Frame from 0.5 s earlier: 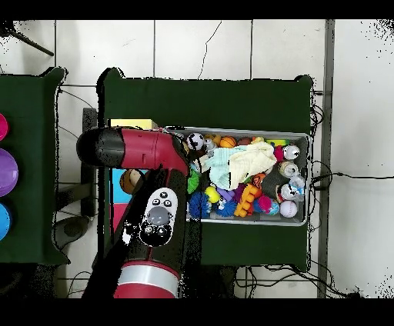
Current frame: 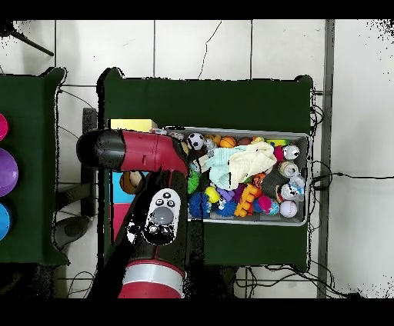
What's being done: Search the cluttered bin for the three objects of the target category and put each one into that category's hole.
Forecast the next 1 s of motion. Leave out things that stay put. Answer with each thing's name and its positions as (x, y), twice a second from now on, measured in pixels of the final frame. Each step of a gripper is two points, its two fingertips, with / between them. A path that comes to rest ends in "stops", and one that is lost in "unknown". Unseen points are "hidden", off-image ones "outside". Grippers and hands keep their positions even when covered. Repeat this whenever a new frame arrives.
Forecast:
multicolored fuzzy ball: (159, 138) (148, 138) (139, 136)
gripper: (138, 143)/(138, 143) (132, 140)/(132, 140) (130, 134)/(130, 134)

